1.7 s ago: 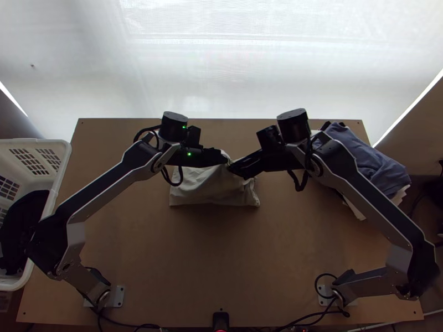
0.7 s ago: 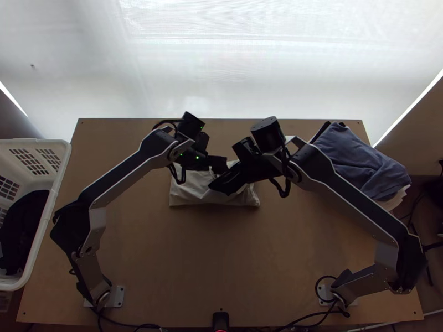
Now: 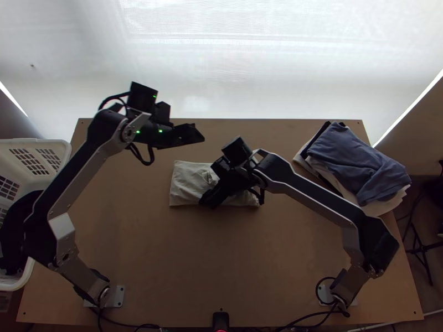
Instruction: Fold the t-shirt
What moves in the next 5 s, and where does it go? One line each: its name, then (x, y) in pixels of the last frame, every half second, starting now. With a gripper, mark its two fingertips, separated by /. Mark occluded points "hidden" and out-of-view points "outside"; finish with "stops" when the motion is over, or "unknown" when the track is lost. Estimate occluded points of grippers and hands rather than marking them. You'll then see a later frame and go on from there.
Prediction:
robot's left gripper: (185, 146)/(206, 142) (170, 143)/(191, 138) (167, 139)/(187, 133) (169, 134)/(189, 127) (170, 133)/(190, 127) (165, 131)/(185, 124) stops
robot's right gripper: (197, 204)/(212, 191) (186, 193)/(201, 181) (220, 182)/(238, 173) (248, 182)/(268, 176) (218, 171)/(236, 165) (214, 172)/(232, 167) (228, 168)/(247, 162) (246, 165)/(266, 163) (245, 183)/(264, 186) (246, 175)/(264, 177) (236, 178)/(256, 178)

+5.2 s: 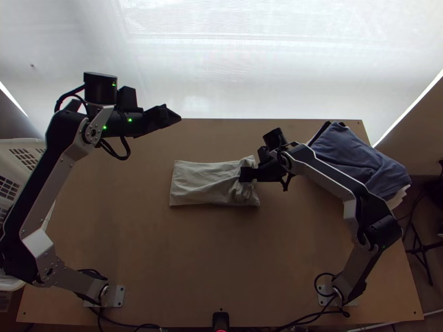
beige t-shirt: (214, 183) (214, 183) (216, 180) (222, 172) (266, 144) (329, 109) (356, 105) (363, 135) (363, 151) (366, 153) (367, 154)
robot's left gripper: (163, 128)/(182, 120) (161, 127)/(181, 119) (161, 127)/(181, 119) (157, 125)/(177, 117) (159, 126)/(178, 118) (160, 128)/(180, 120) (160, 127)/(180, 120) (159, 125)/(179, 117) (155, 123)/(175, 115) (151, 125)/(171, 117) (152, 124)/(171, 117)
robot's right gripper: (238, 180)/(258, 180) (241, 183)/(260, 184) (229, 186)/(247, 185) (233, 177)/(235, 177) (262, 139)/(264, 139) (326, 102)/(328, 102) (358, 97)/(360, 98) (372, 132)/(373, 133) (378, 162)/(379, 164) (386, 170)/(389, 172) (395, 164)/(416, 179)

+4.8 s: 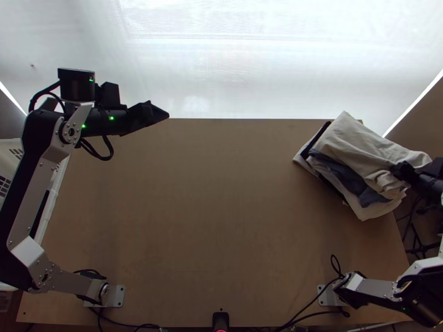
robot's left gripper: (151, 125)/(171, 117) (154, 125)/(173, 118) (154, 124)/(173, 116) (152, 125)/(171, 116) (149, 123)/(169, 114) (147, 120)/(166, 110) (144, 121)/(163, 111) (141, 121)/(160, 111) (131, 124)/(150, 113) (113, 118)/(133, 108) (62, 138)/(88, 131)
robot's right gripper: (389, 167)/(403, 178) (411, 159)/(438, 173) (408, 159)/(434, 171) (363, 138)/(389, 141) (350, 159)/(373, 163) (367, 146)/(393, 150) (372, 159)/(396, 165) (382, 138)/(409, 146) (336, 129)/(361, 132) (345, 113)/(376, 115) (395, 142)/(436, 149)

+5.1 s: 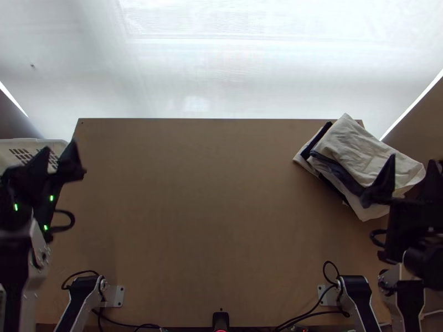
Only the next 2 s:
robot's left gripper: (51, 148)/(79, 141) (44, 191)/(73, 182) (62, 214)/(87, 205) (56, 220)/(81, 208) (56, 220)/(81, 209)
robot's right gripper: (389, 152)/(431, 157) (354, 183)/(390, 185) (326, 199)/(355, 199) (323, 203)/(351, 203) (323, 204)/(351, 204)

